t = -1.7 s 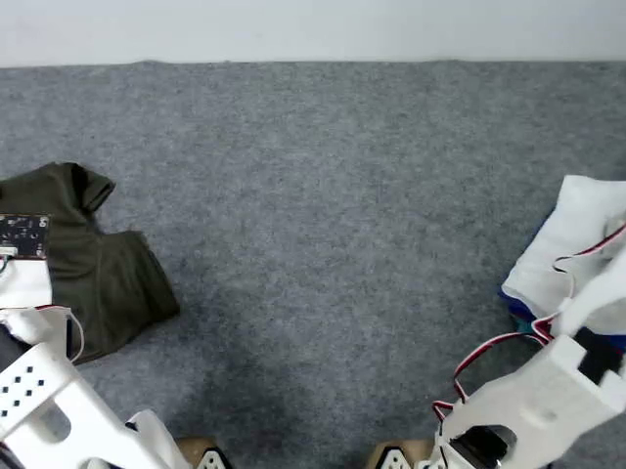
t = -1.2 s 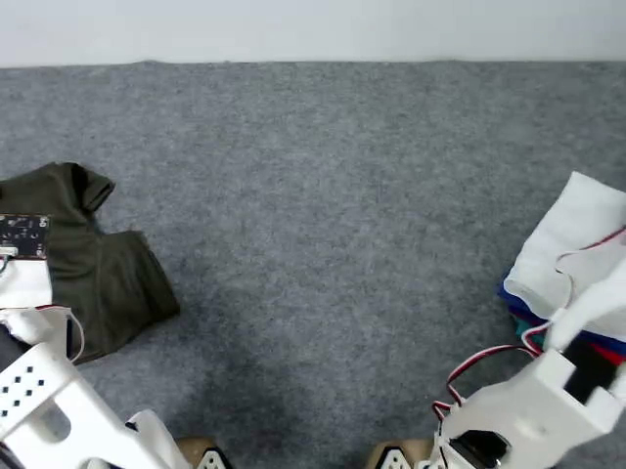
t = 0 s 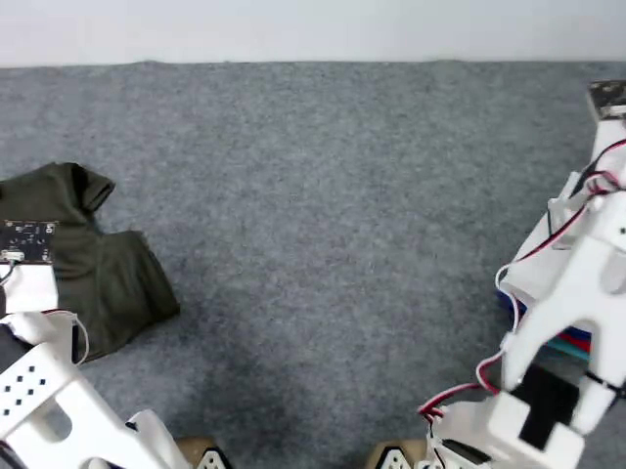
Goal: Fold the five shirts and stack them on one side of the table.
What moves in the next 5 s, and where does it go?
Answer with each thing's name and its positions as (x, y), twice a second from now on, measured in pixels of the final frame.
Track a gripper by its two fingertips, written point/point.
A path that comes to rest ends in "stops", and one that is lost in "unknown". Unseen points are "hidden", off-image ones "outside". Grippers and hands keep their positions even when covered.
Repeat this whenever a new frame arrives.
olive green printed T-shirt: (65, 271) (65, 271) (65, 271) (65, 271) (65, 271) (71, 262) (77, 254) (197, 238) (224, 262) (212, 272) (197, 276)
left gripper: (45, 325)/(57, 325) (60, 322)/(74, 323) (74, 319)/(92, 320) (96, 287)/(130, 299) (113, 268)/(149, 283) (144, 250)/(167, 261) (174, 232)/(185, 238) (280, 183)/(288, 191) (224, 166)/(234, 174) (150, 259)/(159, 266) (124, 286)/(134, 291)
right gripper: (572, 234)/(599, 241) (537, 267)/(561, 272) (502, 299)/(524, 302) (492, 324)/(514, 328) (492, 324)/(514, 328) (492, 324)/(514, 328) (492, 324)/(514, 328) (492, 324)/(514, 328) (488, 321)/(510, 325) (410, 295)/(435, 287) (318, 266)/(346, 248)

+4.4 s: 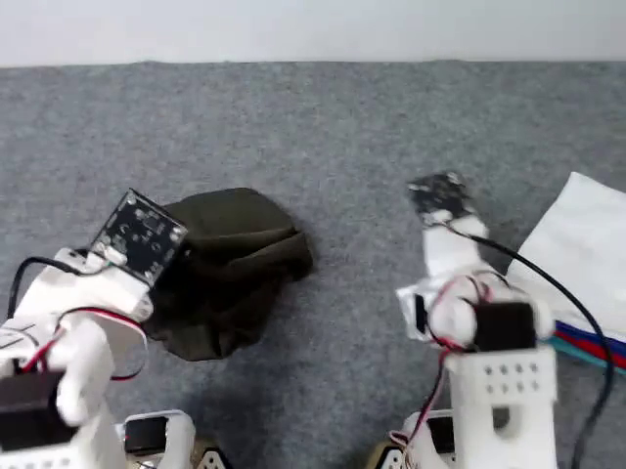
olive green printed T-shirt: (215, 271) (198, 276) (196, 276) (193, 273) (191, 255) (187, 200) (194, 173) (210, 241) (220, 278) (225, 293) (229, 296)
left gripper: (156, 252)/(165, 260) (125, 285)/(135, 290) (118, 287)/(128, 292) (106, 278)/(116, 283) (85, 247)/(96, 251) (50, 170)/(63, 173) (20, 103)/(33, 104) (67, 162)/(79, 166) (92, 231)/(103, 235) (104, 271)/(114, 275) (108, 274)/(118, 278)
right gripper: (431, 302)/(456, 297) (325, 266)/(353, 248) (292, 266)/(320, 246) (291, 240)/(307, 228) (308, 190)/(316, 183) (359, 121)/(366, 113) (407, 111)/(416, 102) (383, 190)/(392, 181) (354, 246)/(360, 237) (332, 277)/(338, 261) (322, 294)/(330, 265)

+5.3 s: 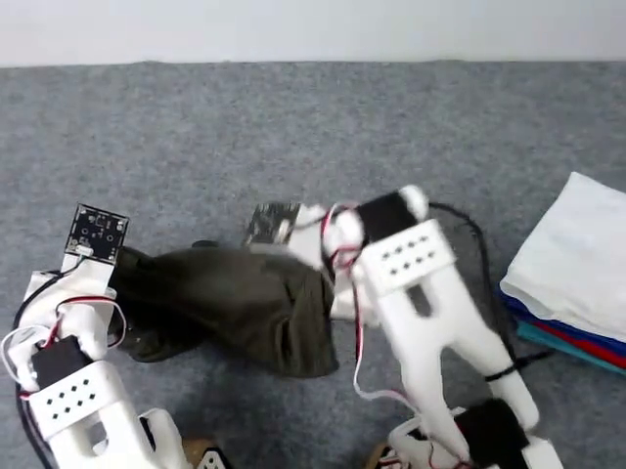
olive green printed T-shirt: (235, 300) (245, 300) (245, 300) (241, 297) (225, 283) (203, 230) (227, 178) (277, 266) (282, 291) (283, 250) (276, 226)
left gripper: (109, 276)/(118, 279) (111, 278)/(121, 281) (111, 278)/(121, 281) (105, 271)/(115, 275) (70, 238)/(82, 241) (10, 139)/(23, 139) (3, 139)/(17, 139) (18, 206)/(28, 205) (110, 139)/(120, 144) (157, 82)/(166, 87) (169, 64)/(178, 71)
right gripper: (322, 311)/(330, 277) (277, 361)/(274, 328) (267, 362)/(264, 337) (271, 339)/(270, 330) (286, 297)/(288, 287) (362, 184)/(370, 175) (507, 99)/(516, 90) (565, 194)/(577, 190) (458, 221)/(467, 212) (437, 145)/(445, 137) (406, 132)/(413, 124)

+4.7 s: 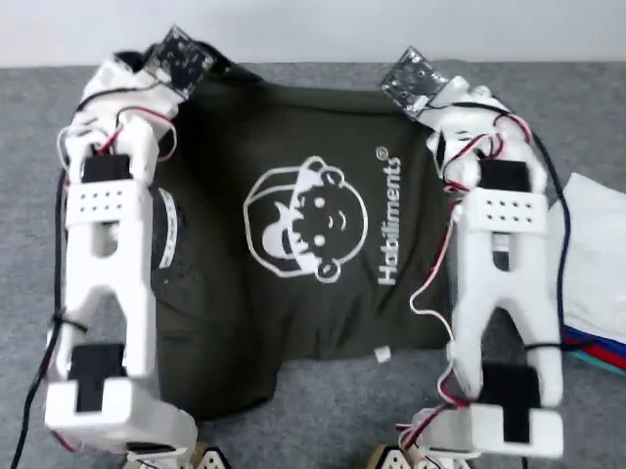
olive green printed T-shirt: (282, 231) (272, 223) (274, 263) (275, 279) (276, 284) (276, 284) (277, 284) (282, 277) (288, 269) stops
left gripper: (165, 61)/(174, 66) (172, 66)/(181, 73) (170, 168)/(175, 177) (168, 249)/(173, 258) (156, 283)/(171, 308) (136, 283)/(163, 309) (120, 281)/(154, 301) (113, 281)/(148, 297) (106, 290)/(138, 302) (78, 316)/(102, 319) (35, 347)/(52, 346)
right gripper: (424, 122)/(431, 114) (394, 138)/(400, 130) (400, 209)/(404, 201) (419, 261)/(423, 252) (426, 285)/(434, 259) (419, 273)/(438, 249) (414, 254)/(436, 239) (416, 229)/(430, 220) (393, 215)/(410, 202) (321, 244)/(337, 223) (224, 293)/(227, 267)

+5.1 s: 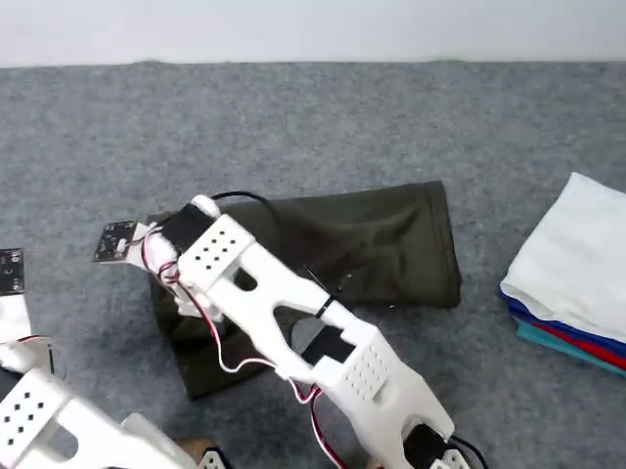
right gripper: (204, 303)/(205, 276) (202, 332)/(198, 316) (181, 277)/(184, 257) (183, 296)/(184, 273) (184, 316)/(185, 289) (173, 312)/(172, 291) (164, 298)/(164, 287) (187, 295)/(187, 286) (194, 263)/(196, 254) (216, 262)/(222, 243) (202, 349)/(199, 321)

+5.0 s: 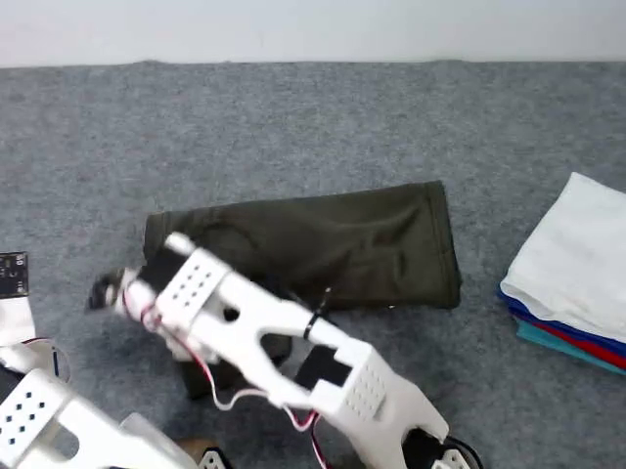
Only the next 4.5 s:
olive green printed T-shirt: (288, 269) (288, 269) (288, 269) (296, 259) (301, 255) stops
right gripper: (202, 349)/(199, 321) (216, 386)/(207, 361) (211, 365)/(207, 357) (206, 321)/(206, 313) (231, 278)/(234, 268) (234, 252)/(243, 234) (302, 238)/(320, 218) (391, 227)/(415, 209) (421, 223)/(444, 210) (424, 225)/(446, 216)

